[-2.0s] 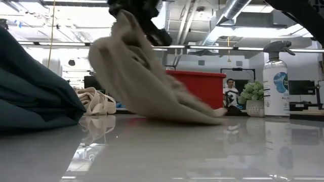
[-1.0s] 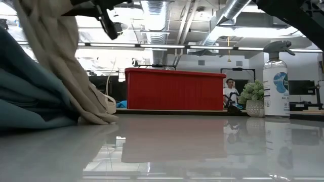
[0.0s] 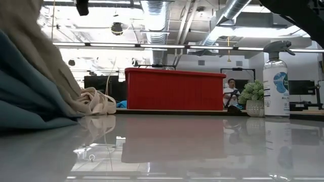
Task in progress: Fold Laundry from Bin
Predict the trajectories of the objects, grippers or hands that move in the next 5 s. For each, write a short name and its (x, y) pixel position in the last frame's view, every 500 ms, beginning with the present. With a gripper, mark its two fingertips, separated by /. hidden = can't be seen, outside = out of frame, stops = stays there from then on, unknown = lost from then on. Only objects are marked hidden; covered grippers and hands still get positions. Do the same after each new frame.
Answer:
beige shorts: (28, 62) (28, 67) (28, 72) stops

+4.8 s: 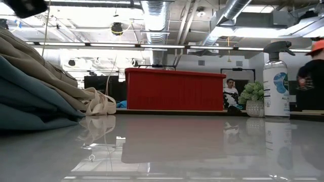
robot's left gripper: outside outside outside outside outside outside outside outside (168, 14)/(170, 13) (167, 54)/(169, 53) (154, 67)/(156, 67)
robot's right gripper: outside outside outside outside outside outside outside outside (211, 26)/(215, 25) (209, 41)/(213, 39) (206, 46)/(210, 44)

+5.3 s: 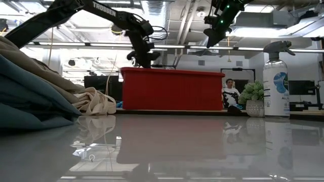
red plastic bin: (172, 89) (165, 89) (160, 88) (160, 88) (161, 88) stops
white shorts: hidden hidden hidden hidden hidden (207, 77) (202, 51) (195, 25) (203, 36) (232, 87) (248, 118)
robot's left gripper: (147, 73)/(149, 74) (128, 71)/(129, 72) (126, 67)/(128, 68) (128, 67)/(130, 68) (129, 67)/(130, 68) (129, 67)/(130, 67) (134, 57)/(135, 58) (142, 5)/(143, 3) outside outside outside
robot's right gripper: (207, 47)/(211, 45) (204, 57)/(209, 57) (204, 66)/(212, 67) (205, 73)/(213, 73) (205, 75)/(210, 76) (205, 62)/(205, 62) (200, 35)/(200, 35) (198, 13)/(198, 14) outside outside outside

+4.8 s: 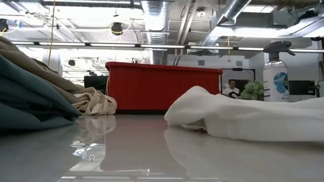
white shorts: (249, 117) (247, 118) (244, 119) (242, 120) (232, 79) (209, 51) (175, 34) (166, 16) (192, 7) (196, 5) (195, 5)
robot's right gripper: outside outside/(281, 53) outside/(303, 138) (313, 147)/(304, 145) (231, 18)/(231, 19) outside outside outside outside outside outside

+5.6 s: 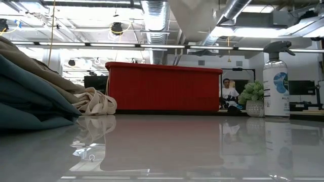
white shorts: (193, 5) (206, 4) (202, 3) (200, 3) (200, 3) (198, 3) (186, 3) (168, 5) (170, 32) (182, 63) (195, 95)
robot's left gripper: outside outside outside outside outside outside outside outside outside outside (146, 54)/(146, 54)
robot's right gripper: outside outside outside outside outside outside outside outside outside outside (220, 40)/(221, 40)

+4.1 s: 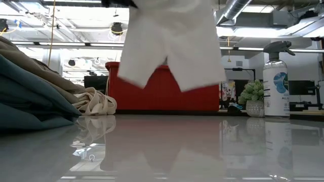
white shorts: (171, 38) (184, 70) (196, 98) (202, 112) (193, 115) (195, 118) stops
robot's left gripper: (140, 5)/(140, 5) outside (148, 73)/(148, 73) (165, 99)/(165, 99) (158, 101)/(164, 97) (146, 106)/(153, 102) (140, 96)/(144, 88) (134, 103)/(144, 96) (148, 94)/(157, 84) (151, 92)/(160, 81) (152, 91)/(161, 81)
robot's right gripper: outside outside (222, 58)/(223, 58) (218, 89)/(219, 89) (219, 97)/(225, 98) (209, 94)/(216, 95) (212, 90)/(215, 92) (218, 89)/(222, 90) (230, 104)/(241, 106) (237, 117)/(249, 119) (240, 125)/(246, 126)

